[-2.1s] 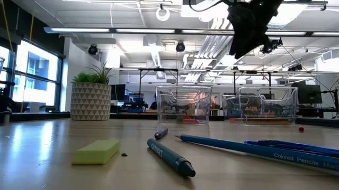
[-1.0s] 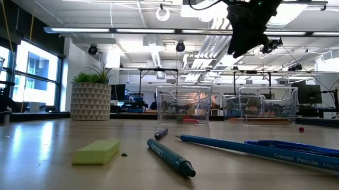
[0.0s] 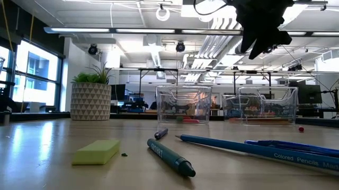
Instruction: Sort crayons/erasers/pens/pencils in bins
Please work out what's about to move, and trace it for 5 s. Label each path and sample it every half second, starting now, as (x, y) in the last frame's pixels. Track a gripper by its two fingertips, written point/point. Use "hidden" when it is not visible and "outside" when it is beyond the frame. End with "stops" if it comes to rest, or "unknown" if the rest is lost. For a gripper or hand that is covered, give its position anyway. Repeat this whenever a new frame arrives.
red pen: (301, 129) (301, 129) (301, 129) (301, 129) (301, 129) (301, 129) (301, 129) (302, 129) (303, 129) (300, 126) (295, 121)
robot's left gripper: outside (35, 37)/(40, 33) (66, 46)/(72, 44) (82, 48)/(87, 45) (83, 49)/(89, 47) stops
robot's right gripper: (242, 53)/(250, 59) (227, 30)/(235, 40) (218, 23)/(224, 32) (254, 50)/(256, 53) (290, 79)/(284, 80) (308, 98)/(296, 100) (308, 118)/(294, 117) (307, 121)/(291, 121) (310, 131)/(295, 129) (303, 130)/(302, 130) (297, 127)/(296, 127)

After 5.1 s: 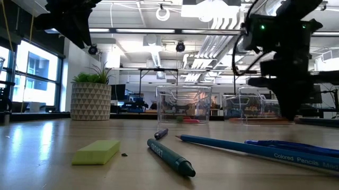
red pen: (294, 120) (296, 93) (298, 65) (313, 40) (334, 27) hidden hidden hidden hidden hidden hidden
robot's left gripper: (85, 48)/(90, 47) (85, 48)/(90, 46) (89, 47)/(92, 46) (90, 48)/(93, 47) (94, 46)/(99, 45) (111, 42)/(116, 38) (129, 24)/(135, 19) (135, 30)/(141, 23) (127, 41)/(136, 33) (93, 70)/(107, 64) (69, 79)/(82, 74)
robot's right gripper: (289, 121)/(289, 121) (258, 85)/(257, 85) (270, 60)/(270, 60) (314, 44)/(314, 44) outside outside outside outside outside outside outside

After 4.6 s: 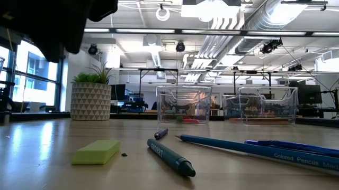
robot's left gripper: (83, 77)/(98, 70) (56, 75)/(68, 70) (33, 50)/(41, 50) (68, 54)/(76, 54) (79, 58)/(94, 58) (102, 32)/(121, 25) (127, 21)/(150, 11) (117, 57)/(144, 51) (100, 96)/(133, 93) (104, 111)/(140, 108) (104, 138)/(142, 137)
robot's right gripper: outside outside outside outside outside outside (335, 50)/(336, 54) (326, 49)/(327, 53) (320, 51)/(321, 54) stops

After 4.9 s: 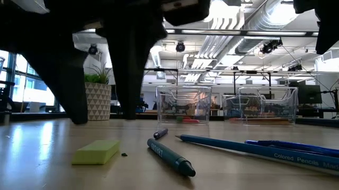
yellow eraser: (97, 152) (94, 152) (81, 151) (79, 149) (79, 148) (132, 87) (166, 61) (174, 64) (176, 71) (174, 79) (172, 88)
robot's left gripper: (108, 133)/(146, 130) (98, 162)/(139, 163) (84, 164)/(118, 171) (91, 164)/(107, 168) (100, 158)/(106, 160) (141, 100)/(146, 100) (169, 65)/(172, 64) (176, 65)/(179, 65) (172, 69)/(174, 69) (172, 82)/(174, 82) (170, 87)/(173, 86)
robot's right gripper: (320, 51)/(321, 54) (320, 51)/(321, 54) (320, 51)/(321, 54) (320, 51)/(321, 54) (315, 47)/(317, 51) (315, 46)/(317, 51) (312, 43)/(314, 49) (305, 43)/(309, 48) (288, 43)/(293, 47) (274, 52)/(277, 54) (249, 49)/(251, 52)

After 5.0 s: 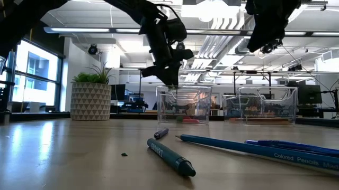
yellow eraser: (172, 88) (173, 108) (174, 120) stops
blue pen: (303, 148) (303, 148) (303, 148) (303, 148) (303, 148) (303, 148) (303, 148) (303, 148) (303, 148) (303, 148) (333, 148)
robot's left gripper: (170, 87)/(173, 86) (167, 86)/(174, 85) (158, 59)/(164, 57) (143, 68)/(149, 65) (129, 67)/(135, 63) (117, 70)/(123, 67) (107, 73)/(111, 70) stops
robot's right gripper: (249, 49)/(251, 52) (240, 48)/(243, 51) (229, 36)/(231, 40) (218, 22)/(220, 27) (223, 33)/(226, 38) (234, 37)/(238, 43) (246, 45)/(253, 52) (266, 58)/(275, 68) (330, 106)/(332, 114) outside outside

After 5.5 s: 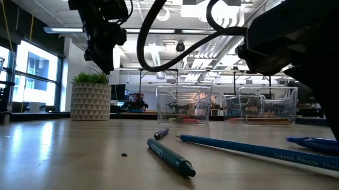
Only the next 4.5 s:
blue pen: (334, 147) (328, 145) (303, 94) (258, 39) (229, 7) hidden hidden hidden hidden hidden
robot's left gripper: (107, 73)/(111, 70) (108, 73)/(111, 70) (110, 71)/(112, 67) (130, 54)/(127, 46) (139, 44)/(134, 36) (163, 13)/(159, 4) outside outside outside outside
robot's right gripper: outside outside (306, 97)/(309, 98) (233, 43)/(235, 44) (215, 4)/(217, 6) outside outside outside outside outside

